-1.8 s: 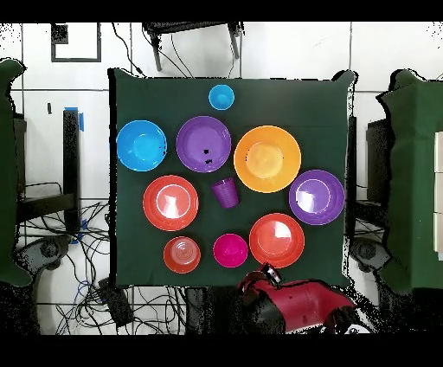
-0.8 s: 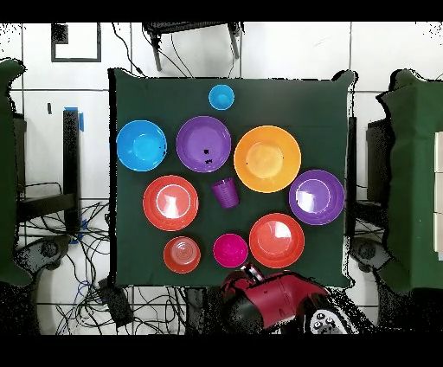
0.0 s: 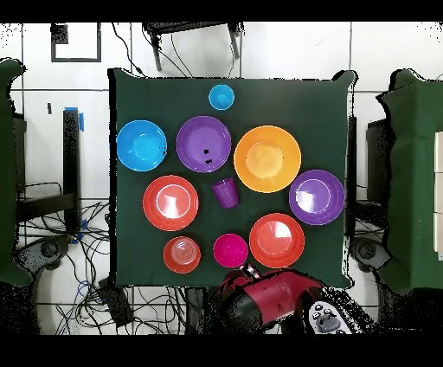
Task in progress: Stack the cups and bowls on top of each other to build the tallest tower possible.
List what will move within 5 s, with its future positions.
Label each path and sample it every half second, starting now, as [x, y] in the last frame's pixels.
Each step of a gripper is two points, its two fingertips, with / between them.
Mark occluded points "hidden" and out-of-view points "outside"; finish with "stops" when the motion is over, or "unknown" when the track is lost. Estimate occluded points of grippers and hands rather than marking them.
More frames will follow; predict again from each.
gripper: [236, 275]/[246, 266] [235, 269]/[244, 260] [233, 258]/[243, 250] [233, 253]/[243, 244] [230, 256]/[240, 247] [229, 256]/[238, 248] [228, 255]/[237, 247] [233, 258]/[242, 250] [237, 255]/[246, 247] [238, 247]/[247, 239] [232, 240]/[242, 232]

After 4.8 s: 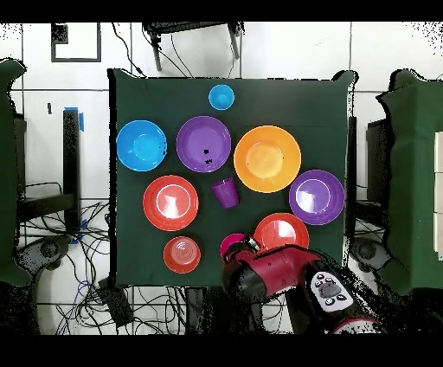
gripper: [235, 243]/[245, 235] [229, 238]/[238, 229] [228, 238]/[238, 229] [226, 236]/[235, 228] [222, 232]/[232, 223] [223, 231]/[233, 223] [227, 231]/[237, 223] [224, 227]/[234, 219] [226, 224]/[237, 216] [227, 222]/[237, 214] [231, 224]/[241, 216]

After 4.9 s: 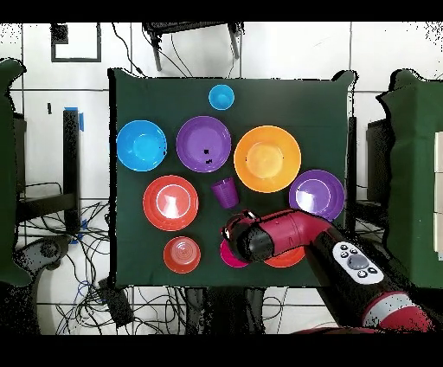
small pink bowl: [237, 251] [237, 251] [237, 251] [237, 252] [240, 258] [240, 259] [240, 260] [240, 260] hidden hidden hidden
gripper: [229, 224]/[239, 216] [243, 225]/[253, 218] [242, 226]/[252, 218] [229, 230]/[238, 221] [233, 242]/[243, 234] [237, 244]/[247, 236] [235, 244]/[245, 236] [233, 245]/[243, 237] [227, 250]/[236, 241] [223, 252]/[232, 243] [228, 250]/[237, 241]

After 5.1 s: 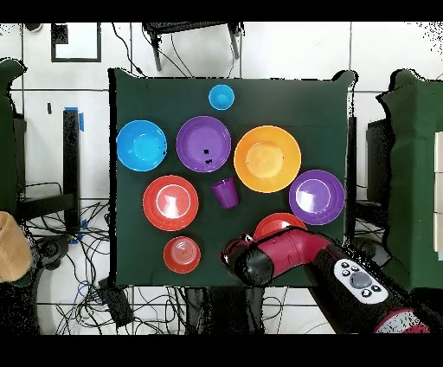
gripper: [229, 249]/[238, 240] [245, 249]/[255, 241] [249, 254]/[259, 245] [234, 256]/[242, 246] [222, 249]/[229, 238] [216, 247]/[223, 235] [200, 252]/[205, 240] [191, 267]/[195, 254] [197, 270]/[202, 257] [203, 269]/[208, 256] [206, 263]/[211, 250]

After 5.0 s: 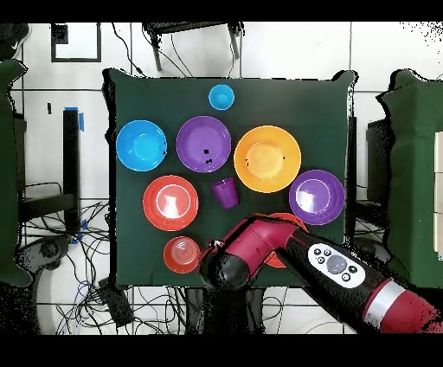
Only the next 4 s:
gripper: [208, 260]/[212, 247] [210, 251]/[214, 239] [219, 245]/[222, 232] [223, 240]/[226, 227] [225, 240]/[229, 227] [221, 240]/[224, 227] [214, 241]/[216, 228] [201, 244]/[202, 230] [182, 247]/[182, 233]

